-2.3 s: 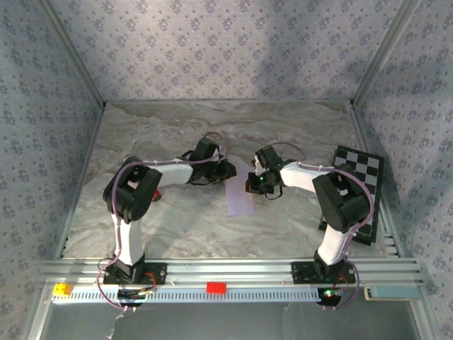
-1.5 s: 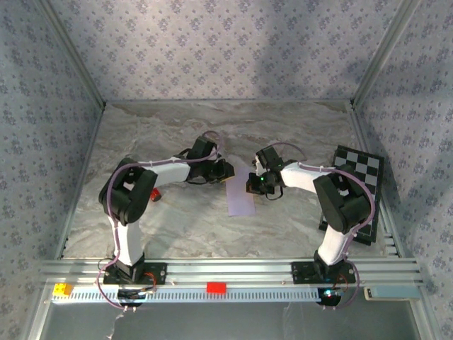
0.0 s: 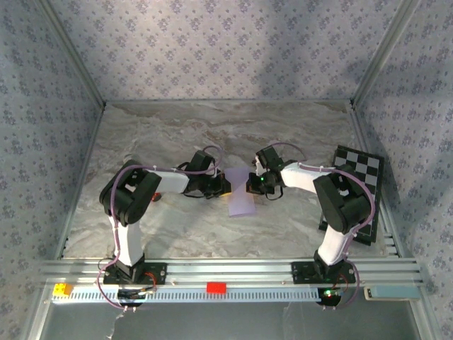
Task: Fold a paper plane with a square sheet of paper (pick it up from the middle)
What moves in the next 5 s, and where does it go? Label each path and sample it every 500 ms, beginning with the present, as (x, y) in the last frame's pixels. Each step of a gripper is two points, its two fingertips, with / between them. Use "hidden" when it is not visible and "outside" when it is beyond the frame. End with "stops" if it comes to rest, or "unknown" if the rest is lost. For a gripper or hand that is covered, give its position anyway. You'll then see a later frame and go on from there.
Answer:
robot's left gripper: (231, 192)/(232, 192) (238, 193)/(239, 193) (237, 211)/(238, 211) (233, 200)/(234, 200) (234, 172)/(236, 172) (234, 174)/(236, 173) (234, 177)/(235, 176) (234, 177)/(235, 176) (237, 175)/(238, 174) (234, 172)/(242, 169) (221, 174)/(230, 174)
robot's right gripper: (249, 192)/(249, 192) (249, 192)/(249, 192) (249, 192)/(249, 192) (249, 192)/(250, 192) (260, 197)/(265, 198) (258, 205)/(263, 208) (253, 209)/(260, 213) (248, 205)/(254, 210) (246, 197)/(252, 201) (249, 197)/(250, 198) (242, 193)/(244, 194)

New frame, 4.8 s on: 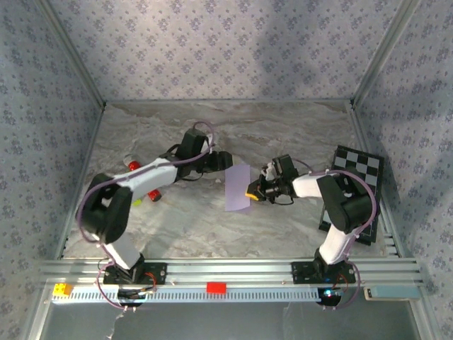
robot's left gripper: (223, 164)/(232, 162) (232, 192)/(241, 197) (241, 201)/(251, 212) (242, 201)/(248, 208) (245, 204)/(245, 204) (246, 196)/(246, 196) (246, 196)/(246, 196) (243, 196)/(243, 196) (235, 196)/(235, 196) (232, 194)/(232, 194) (230, 195)/(230, 195)
robot's right gripper: (245, 194)/(246, 194) (244, 191)/(245, 192) (245, 191)/(246, 192) (245, 192)/(246, 193) (248, 189)/(250, 191) (265, 188)/(268, 191) (253, 200)/(254, 200) stops

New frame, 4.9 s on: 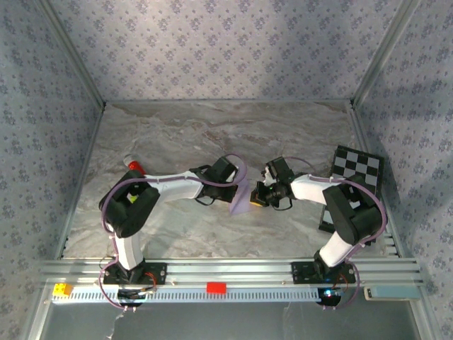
robot's right gripper: (251, 202)/(251, 202) (251, 202)/(251, 202) (251, 202)/(251, 202) (251, 202)/(251, 202) (251, 202)/(251, 202) (251, 201)/(252, 202) (241, 192)/(241, 192) (235, 192)/(235, 192) (237, 196)/(238, 196) (242, 190)/(243, 190) (245, 187)/(245, 187)

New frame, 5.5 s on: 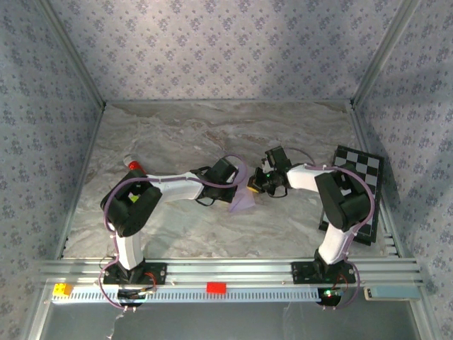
robot's left gripper: (230, 194)/(230, 194) (230, 194)/(230, 194) (229, 194)/(231, 194) (230, 187)/(234, 187) (242, 200)/(242, 200) (242, 202)/(242, 202) (240, 207)/(240, 207) (236, 211)/(237, 211) (235, 214)/(236, 214) (240, 199)/(241, 198) (240, 207)/(240, 207)
robot's right gripper: (248, 186)/(248, 186) (241, 187)/(241, 187) (242, 193)/(242, 193) (243, 193)/(243, 193) stops

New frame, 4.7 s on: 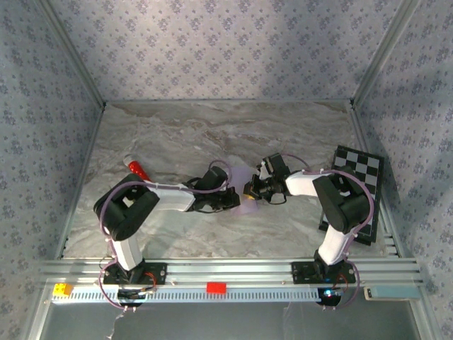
robot's left gripper: (239, 203)/(239, 203) (241, 208)/(241, 208) (240, 208)/(240, 208) (240, 208)/(240, 208) (238, 208)/(238, 208) (241, 203)/(241, 203) (244, 204)/(244, 204) (234, 212)/(235, 212) (231, 215)/(232, 215) (230, 213)/(231, 213) (234, 208)/(234, 208)
robot's right gripper: (244, 194)/(244, 194) (244, 191)/(244, 191) (247, 196)/(247, 196) (254, 184)/(254, 184) (247, 195)/(247, 195) stops

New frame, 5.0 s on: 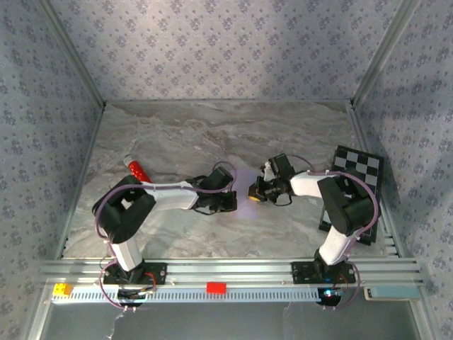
robot's left gripper: (235, 207)/(235, 207) (235, 208)/(235, 208) (235, 207)/(235, 207) (234, 208)/(235, 208) (235, 205)/(236, 204) (236, 192)/(238, 192) (237, 199)/(238, 199) (242, 204)/(242, 204) (238, 204)/(239, 204) (236, 202)/(239, 202) (234, 205)/(235, 205)
robot's right gripper: (248, 196)/(249, 196) (242, 195)/(243, 195) (253, 192)/(254, 192) (261, 183)/(262, 184) (258, 198)/(260, 199) (255, 205)/(259, 208) (254, 209)/(258, 212) (255, 211)/(260, 215) (256, 212)/(261, 215) (255, 212)/(260, 216) (253, 216)/(259, 219)

